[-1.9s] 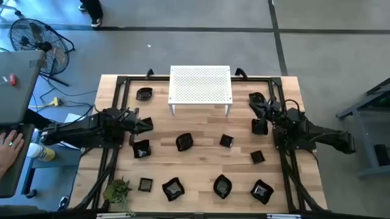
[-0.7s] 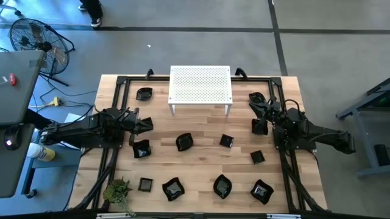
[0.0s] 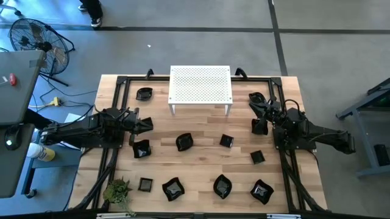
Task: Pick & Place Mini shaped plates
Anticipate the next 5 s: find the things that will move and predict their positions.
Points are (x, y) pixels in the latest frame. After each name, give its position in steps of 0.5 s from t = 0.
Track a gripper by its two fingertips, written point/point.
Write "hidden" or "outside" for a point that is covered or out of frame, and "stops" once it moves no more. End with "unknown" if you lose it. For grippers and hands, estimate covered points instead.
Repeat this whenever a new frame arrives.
small black square plate: (227, 141) (227, 141) (227, 141) (227, 141) (227, 141) (227, 141) (227, 141) (225, 139) (222, 137) (216, 100) (214, 76)
robot's left gripper: (153, 129)/(153, 129) (153, 126)/(153, 126) (153, 119)/(153, 119) (157, 116)/(157, 116) stops
robot's right gripper: (249, 104)/(249, 104) (249, 104)/(249, 104) (249, 103)/(249, 103) (257, 96)/(257, 95) (241, 126)/(242, 125) (233, 136)/(235, 134) (227, 137)/(228, 134) (228, 137)/(228, 137) (224, 135)/(224, 135) (218, 102)/(218, 101) (219, 72)/(219, 72)

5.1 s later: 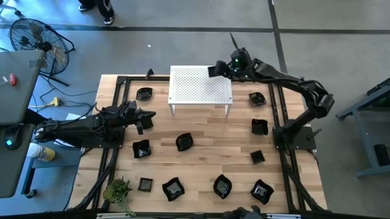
robot's left gripper: (156, 113)/(156, 113) (156, 114)/(156, 114) (156, 114)/(156, 114) (157, 116)/(157, 116) (158, 119)/(158, 119) (161, 133)/(161, 133) (169, 133)/(172, 136) (178, 136)/(182, 139) (179, 136)/(183, 139) (181, 140)/(181, 140) (186, 141)/(186, 141)
robot's right gripper: (219, 72)/(219, 72) (222, 73)/(222, 73) (221, 72)/(223, 73) (228, 85)/(228, 85) (224, 98)/(224, 98) (229, 98)/(229, 98) (228, 102)/(228, 102) (229, 103)/(229, 103) (232, 99)/(232, 99) stops

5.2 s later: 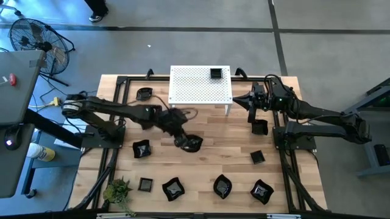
black leaf-shaped plate: (192, 144) (188, 99) (179, 68) (186, 70) (191, 74) (193, 75) (193, 73) stops
robot's left gripper: (188, 136)/(188, 136) (182, 90)/(182, 90) (174, 62)/(174, 62) (183, 63)/(183, 63) (189, 70)/(189, 70) (190, 66)/(190, 67) (190, 68)/(191, 69) (189, 71)/(191, 73) (181, 74)/(186, 75) (183, 75)/(187, 75) (186, 77)/(189, 77)
robot's right gripper: (232, 99)/(232, 99) (232, 99)/(232, 99) (233, 95)/(233, 95) (234, 92)/(234, 91) stops

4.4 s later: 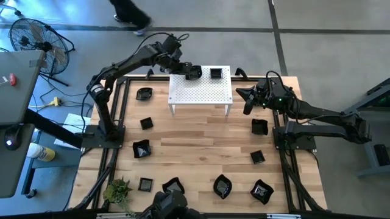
robot's left gripper: (184, 73)/(187, 73) (186, 77)/(190, 77) (189, 76)/(189, 76) (185, 68)/(185, 68) (186, 72)/(187, 72) (186, 72)/(187, 72) (186, 69)/(188, 70) (187, 65)/(187, 65) (186, 88)/(186, 88) (169, 90)/(169, 90) (169, 91)/(169, 91)
robot's right gripper: (235, 90)/(235, 90) (235, 90)/(235, 90) (235, 90)/(235, 90) (235, 90)/(235, 90) (235, 90)/(235, 90) (235, 90)/(235, 90) (235, 90)/(235, 90) (235, 96)/(235, 96) (246, 117)/(246, 116) (256, 133)/(257, 130) (255, 135)/(257, 131)

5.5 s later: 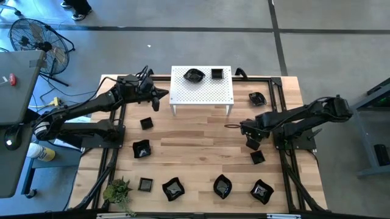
black wavy square plate: hidden hidden hidden (199, 130) (195, 142) (191, 154) (190, 159) stops
robot's left gripper: (169, 92)/(169, 92) (169, 92)/(169, 92) (169, 92)/(169, 92) (169, 93)/(169, 93) (169, 98)/(169, 98) (166, 105)/(166, 105) (165, 131)/(165, 131) (170, 141)/(170, 141) (176, 149)/(176, 149) stops
robot's right gripper: (255, 136)/(256, 135) (243, 136)/(243, 136) (215, 107)/(216, 107) (204, 98)/(204, 98) (206, 111)/(206, 111) (205, 139)/(205, 138) (199, 160)/(201, 156) (197, 165)/(197, 164) (194, 170)/(196, 167) (186, 163)/(194, 152) (185, 163)/(192, 149)

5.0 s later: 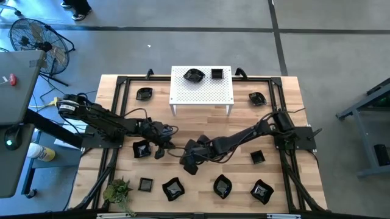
black wavy square plate: (190, 159) (189, 159) (188, 159) (185, 157) (178, 145) (172, 128) (178, 107) (183, 85) (184, 78) stops
robot's left gripper: (175, 149)/(175, 149) (175, 149)/(175, 149) (175, 149)/(175, 149) (170, 145)/(170, 145) (162, 137)/(162, 137) (164, 123)/(162, 125) (162, 103)/(159, 109) (164, 84)/(163, 91) (175, 86)/(175, 93) (178, 86)/(178, 92) (179, 89)/(179, 92)
robot's right gripper: (185, 163)/(192, 149) (187, 166)/(193, 153) (187, 166)/(193, 155) (183, 166)/(189, 155) (178, 152)/(184, 140) (172, 137)/(180, 124) (176, 114)/(185, 104) (183, 86)/(187, 84) (184, 81)/(186, 80) stops

